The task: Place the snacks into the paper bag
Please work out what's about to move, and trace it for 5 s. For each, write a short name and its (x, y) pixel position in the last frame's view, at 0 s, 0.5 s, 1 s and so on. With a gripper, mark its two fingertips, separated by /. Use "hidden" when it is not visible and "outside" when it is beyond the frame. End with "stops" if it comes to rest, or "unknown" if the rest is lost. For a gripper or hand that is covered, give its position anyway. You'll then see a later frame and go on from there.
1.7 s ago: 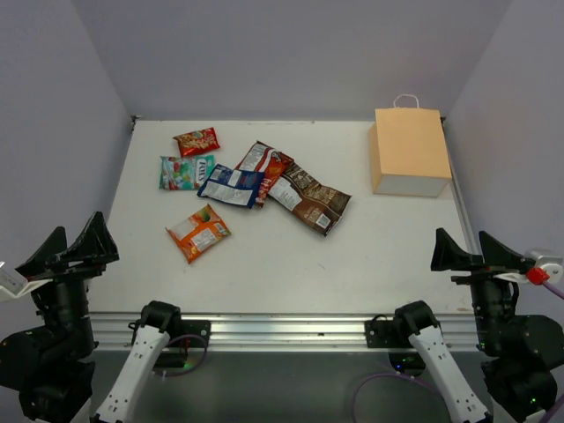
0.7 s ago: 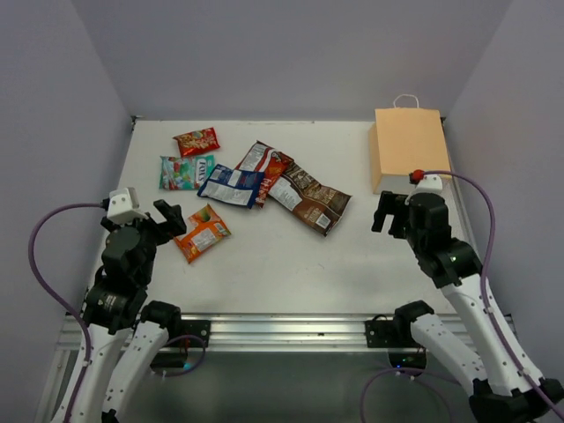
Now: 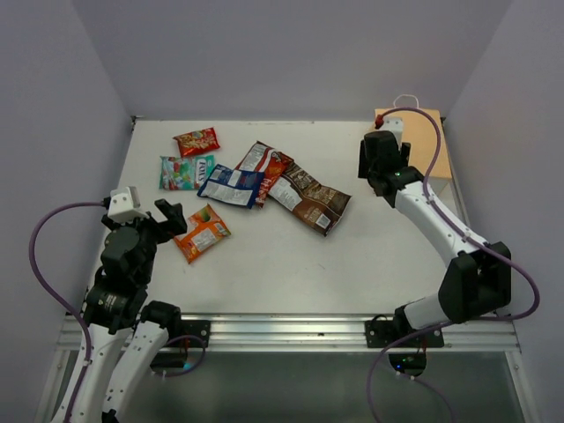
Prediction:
brown paper bag: (409, 152) (409, 152) (408, 149) (402, 157) (397, 166) stops
robot's right gripper: (372, 168)/(394, 169) (375, 163)/(387, 162) (385, 180)/(395, 179) (414, 200)/(427, 204) (381, 177)/(399, 180) (353, 150)/(377, 151) (345, 136)/(366, 133) (343, 139)/(358, 131) (345, 134)/(355, 127) (351, 125)/(351, 125) (357, 117)/(357, 117)

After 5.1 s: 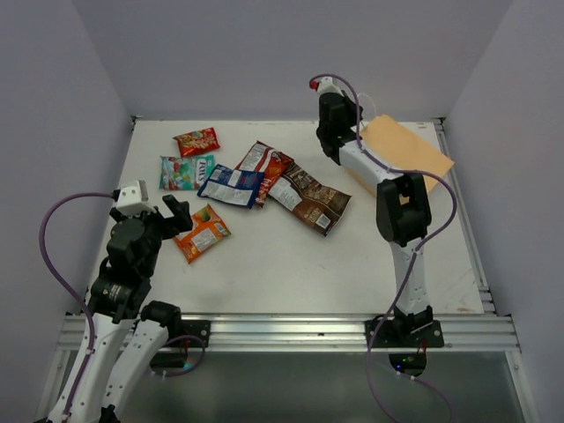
brown paper bag: (397, 166) (395, 166) (381, 173) (386, 177) (407, 190) (416, 202) (420, 210) (420, 210) (415, 206) (401, 211) (392, 213)
robot's left gripper: (152, 209)/(186, 202) (152, 209)/(185, 202) (153, 209)/(187, 202) (153, 209)/(186, 202) (153, 209)/(186, 202) (153, 209)/(186, 202) (154, 209)/(187, 202) (153, 209)/(186, 203) (153, 209)/(186, 203) (154, 209)/(188, 203) (188, 215)/(218, 213)
robot's right gripper: (361, 107)/(361, 107) (376, 104)/(376, 104) (384, 118)/(384, 118) (391, 149)/(391, 149) (416, 172)/(418, 172) (437, 191)/(441, 193) (431, 200)/(452, 214) (433, 201)/(453, 216) (440, 206)/(444, 209) (427, 202)/(427, 202) (420, 201)/(420, 201)

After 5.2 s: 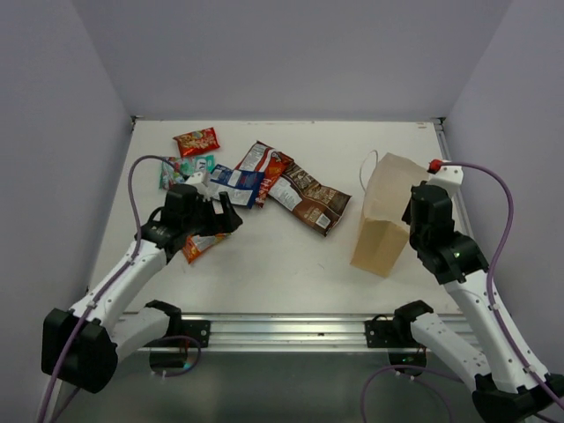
brown chip bag: (308, 197) (308, 197) (308, 197) (306, 201) (292, 219) (270, 231) (272, 225) (284, 206) stops
robot's left gripper: (214, 224)/(240, 221) (277, 232)/(301, 225) (315, 231)/(336, 224) (323, 229)/(324, 228) (280, 254)/(280, 254) (236, 260)/(237, 260) (230, 247)/(232, 247) (237, 207)/(242, 207) (229, 212)/(254, 205) (238, 238)/(258, 224) (255, 233)/(271, 217)

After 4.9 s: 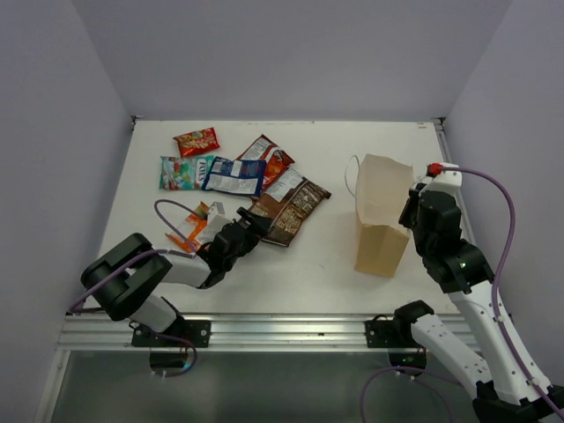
brown paper bag: (383, 214) (382, 214) (382, 214) (380, 214) (373, 215) (366, 216) (359, 218) stops
brown chip bag: (285, 206) (285, 206) (285, 205) (271, 200) (279, 183) (294, 163) (309, 142) (325, 144) (337, 194) (337, 180) (333, 185)
robot's left gripper: (254, 234)/(270, 218) (263, 224)/(273, 212) (266, 218)/(266, 218) (270, 188)/(270, 188) (271, 151)/(271, 151) (284, 124)/(284, 124) (313, 112)/(313, 112) (332, 122)/(332, 122) (347, 167)/(347, 167) (343, 147)/(343, 147) (344, 159)/(344, 159)
robot's right gripper: (409, 200)/(409, 200) (409, 199)/(409, 199) (409, 199)/(409, 199) (401, 200)/(401, 200) (386, 200)/(386, 200) (376, 200)/(376, 200) stops

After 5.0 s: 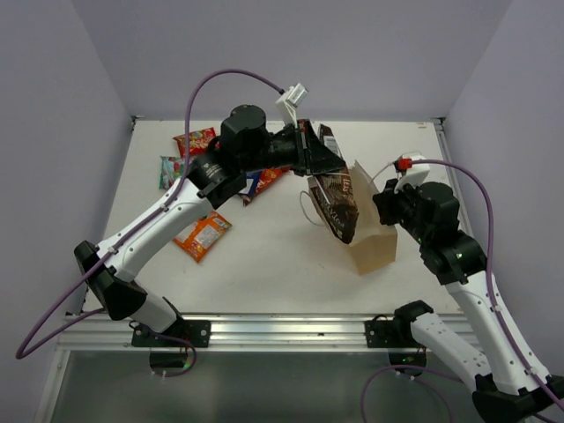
brown paper bag: (357, 217) (359, 218) (362, 218) (365, 217) (365, 217) (366, 217) (377, 217) stops
brown chip bag: (332, 185) (332, 210) (336, 212) (344, 213) (348, 215) (350, 216) (359, 220) (354, 218) stops
robot's left gripper: (345, 162)/(345, 162) (332, 200)/(332, 200) (336, 202)/(337, 202) (344, 203)/(346, 203) (342, 206)/(346, 205) (315, 199)/(327, 197) (255, 187)/(278, 185) (257, 187)/(279, 192) (258, 176)/(274, 186) (265, 177)/(273, 184) (265, 178)/(271, 184)
robot's right gripper: (375, 196)/(375, 196) (379, 195)/(379, 195) (387, 193)/(387, 193) (389, 189)/(389, 189) (391, 189)/(391, 189) stops

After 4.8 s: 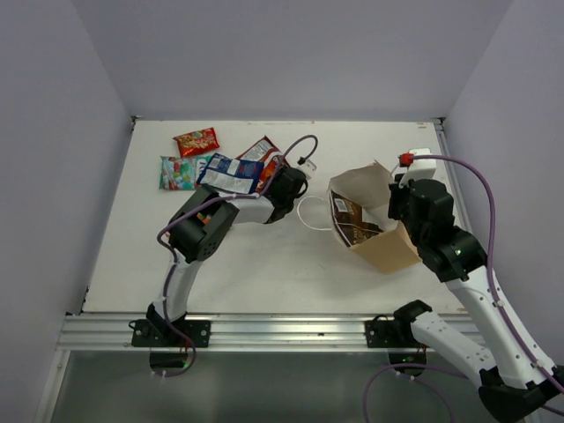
large red chip bag: (256, 170) (258, 170) (275, 168) (285, 199) (291, 215) (278, 220) (268, 233) (268, 244) (267, 244) (281, 227) (285, 223)
robot's left gripper: (268, 177)/(273, 182) (265, 179)/(268, 182) (272, 167)/(272, 167) (294, 180)/(294, 180) (295, 207)/(295, 207) (269, 195)/(269, 195) (271, 248)/(284, 253) (271, 234)/(284, 236) (278, 236)/(288, 237) (294, 218)/(304, 221) (271, 214)/(290, 216)

